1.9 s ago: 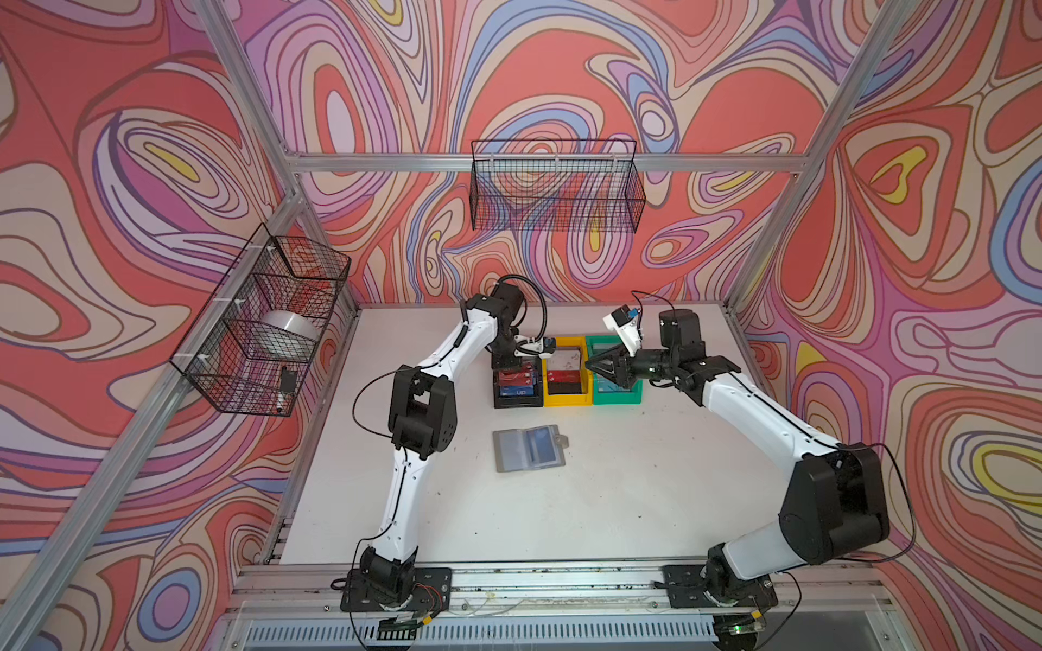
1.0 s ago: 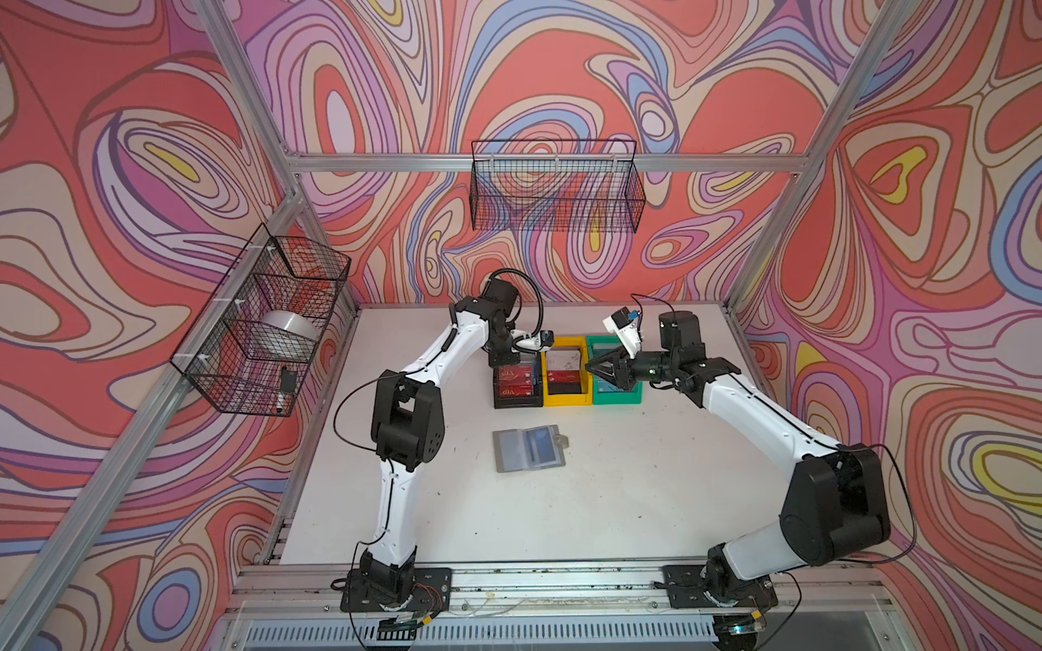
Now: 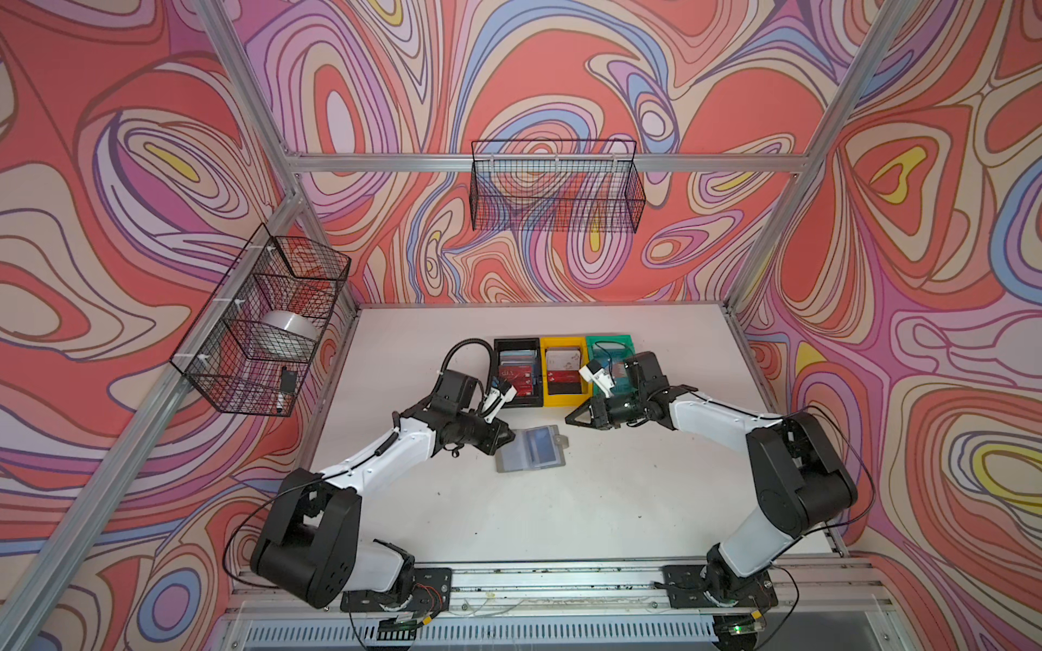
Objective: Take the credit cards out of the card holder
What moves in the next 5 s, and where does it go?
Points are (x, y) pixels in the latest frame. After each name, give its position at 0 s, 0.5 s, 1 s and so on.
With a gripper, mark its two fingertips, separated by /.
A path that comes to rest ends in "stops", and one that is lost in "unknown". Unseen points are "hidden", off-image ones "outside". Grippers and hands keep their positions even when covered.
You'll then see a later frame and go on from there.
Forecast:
blue credit card: (542, 446) (542, 446) (542, 446) (542, 446) (541, 444) (539, 442) (528, 441) (518, 448) stops
robot's right gripper: (566, 421)/(568, 421) (546, 445)/(548, 445) (548, 439)/(551, 440) (550, 440)/(555, 440) (547, 439)/(551, 439) (539, 437)/(543, 438) (523, 446)/(526, 446) stops

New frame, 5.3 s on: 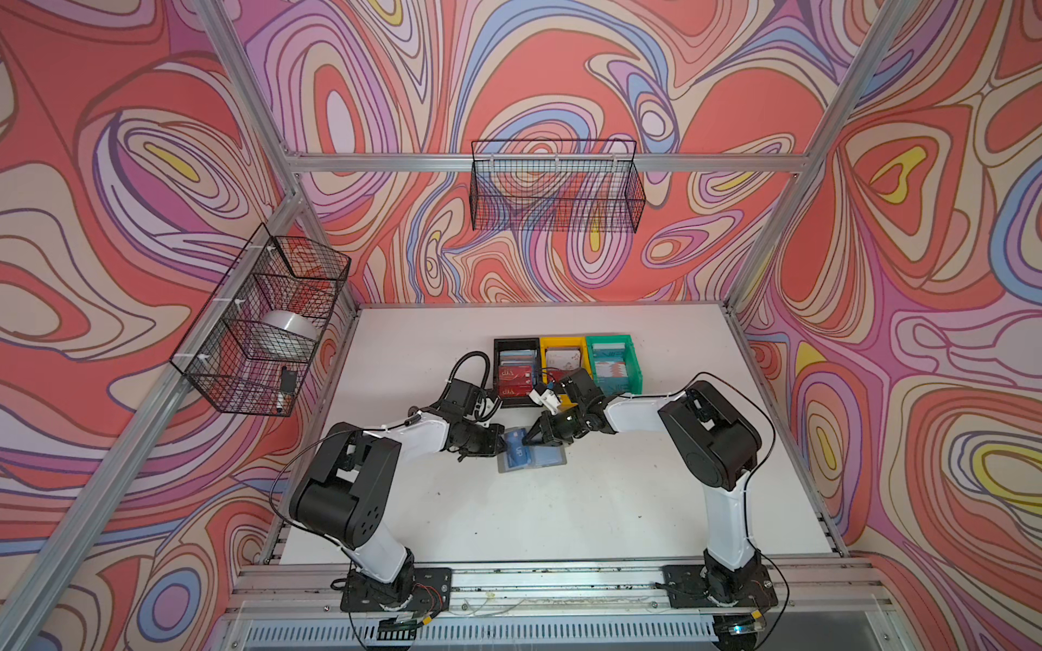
blue credit card: (518, 448) (520, 445) (534, 430) (558, 403) (584, 376) (593, 359) (606, 352) (614, 351) (618, 355) (620, 361) (619, 369)
robot's right gripper: (523, 442)/(525, 443) (525, 441)/(525, 441) (540, 435)/(541, 435) (566, 384)/(567, 384) (591, 360)/(592, 360) (595, 357)/(595, 357) (607, 346)/(607, 345) (623, 347)/(623, 346) (625, 354)/(626, 353) (623, 358)/(623, 357) (623, 368)/(623, 367)

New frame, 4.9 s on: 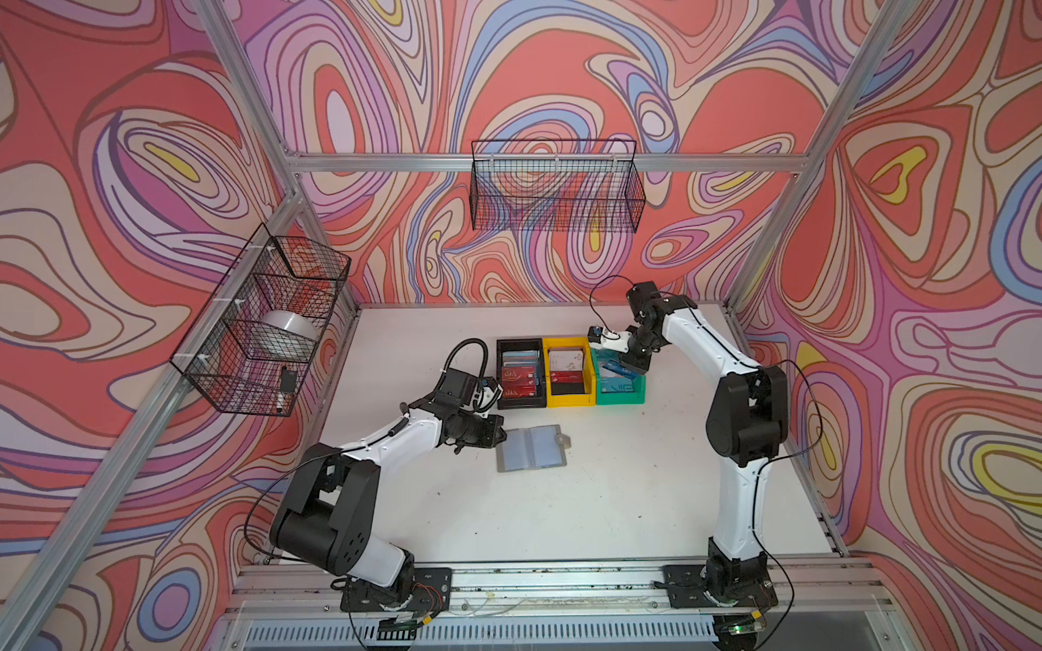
robot's left gripper: (505, 437)/(505, 437) (506, 437)/(506, 437) (503, 436)/(503, 436) (502, 437)/(502, 437) (502, 437)/(502, 437) (502, 437)/(502, 437) (501, 434)/(501, 434) (501, 427)/(501, 427) (502, 439)/(502, 439) (491, 454)/(491, 454) (477, 448)/(477, 448)
robot's right gripper: (623, 366)/(624, 366) (618, 376)/(618, 375) (617, 383)/(617, 383) (616, 382)/(616, 381) (616, 387)/(617, 377) (610, 383)/(618, 349) (613, 364)/(626, 332) (607, 372)/(633, 343) (596, 395)/(621, 383) (598, 408)/(625, 404) (604, 410)/(633, 408)

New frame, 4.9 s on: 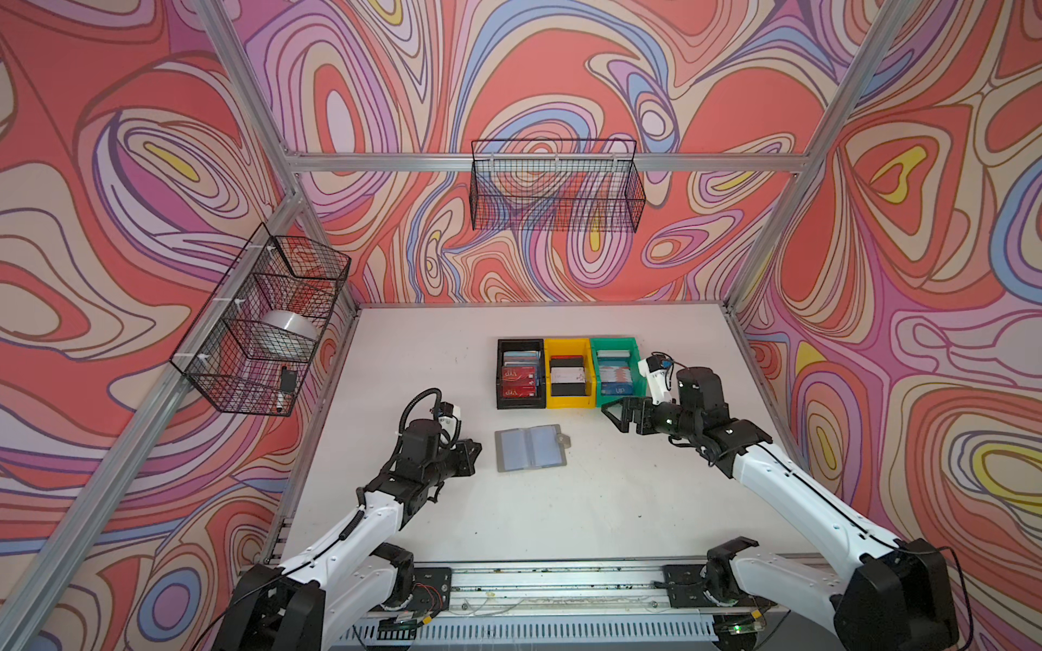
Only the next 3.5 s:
robot's left gripper: (480, 447)/(480, 447) (463, 435)/(470, 435) (444, 427)/(463, 426) (431, 419)/(461, 417) (415, 401)/(449, 403) (411, 408)/(444, 410) (410, 391)/(443, 392) (406, 392)/(444, 393)
robot's right gripper: (603, 408)/(632, 406) (618, 399)/(653, 396) (637, 386)/(677, 384) (645, 386)/(687, 383) (648, 385)/(688, 382) (649, 382)/(687, 380) stops

